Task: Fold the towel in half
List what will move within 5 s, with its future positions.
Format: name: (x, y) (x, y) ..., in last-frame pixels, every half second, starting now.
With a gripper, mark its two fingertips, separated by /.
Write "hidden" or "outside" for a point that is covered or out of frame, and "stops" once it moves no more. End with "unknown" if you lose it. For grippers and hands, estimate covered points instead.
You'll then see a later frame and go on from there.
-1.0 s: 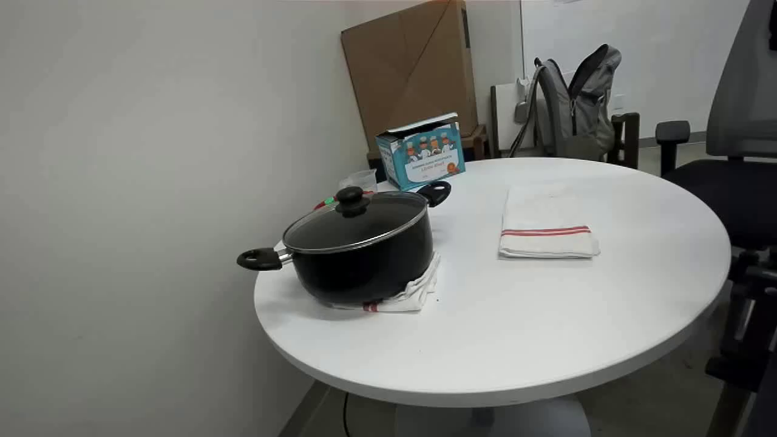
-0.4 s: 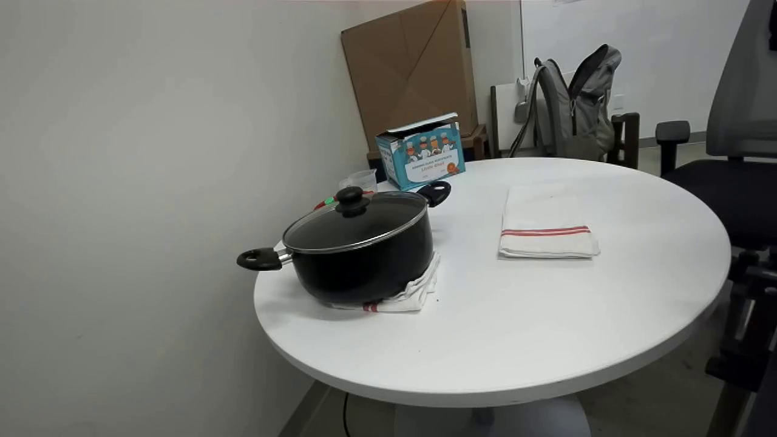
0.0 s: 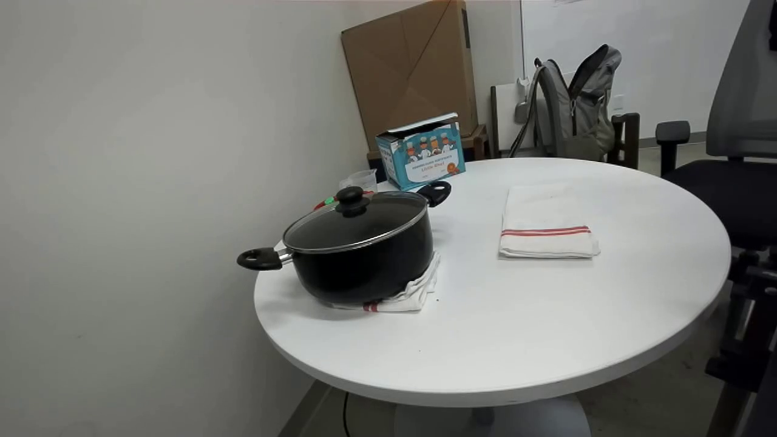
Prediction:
gripper: outside (635, 25)/(613, 34) (612, 72)/(590, 86) (584, 95)/(568, 119) (589, 112)/(576, 143) (598, 132)/(585, 166) (589, 167)/(579, 200) (569, 184)/(567, 217) (567, 187)/(576, 223) (570, 200)/(579, 238) (570, 212)/(579, 251)

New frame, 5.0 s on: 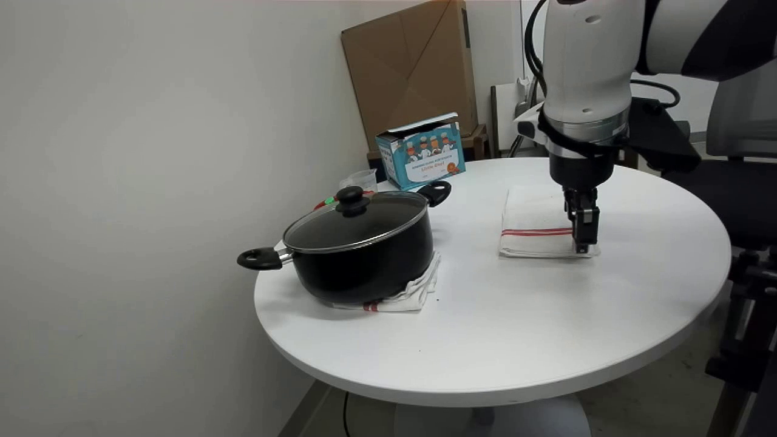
white towel with red stripes: (545, 223) (545, 223) (545, 223) (558, 230) (564, 225) (566, 209) (554, 199) (541, 189) (547, 195) (552, 202) (552, 203)
gripper: (570, 212)/(579, 251) (575, 238)/(582, 265) (573, 246)/(575, 252) (596, 259)/(598, 265) (602, 225)/(603, 229) (598, 193)/(597, 196) (570, 169)/(570, 172) (563, 161)/(562, 164) (570, 167)/(569, 170) (565, 166)/(562, 177) (564, 155)/(558, 173)

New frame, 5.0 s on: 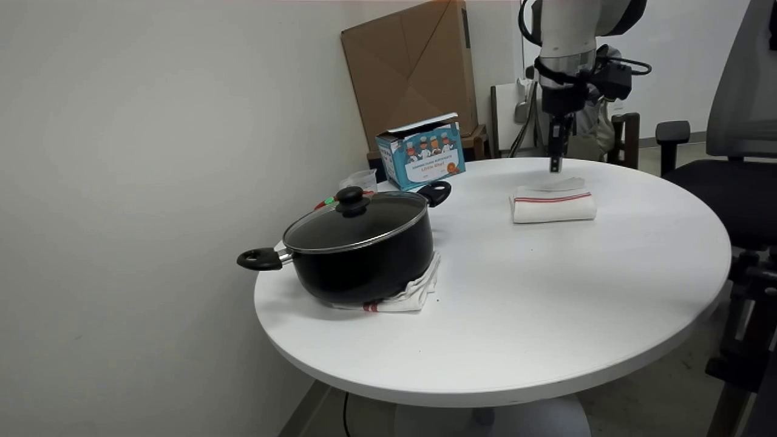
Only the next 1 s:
gripper: (564, 155)/(558, 173) (570, 120)/(555, 131) (605, 92)/(586, 103)

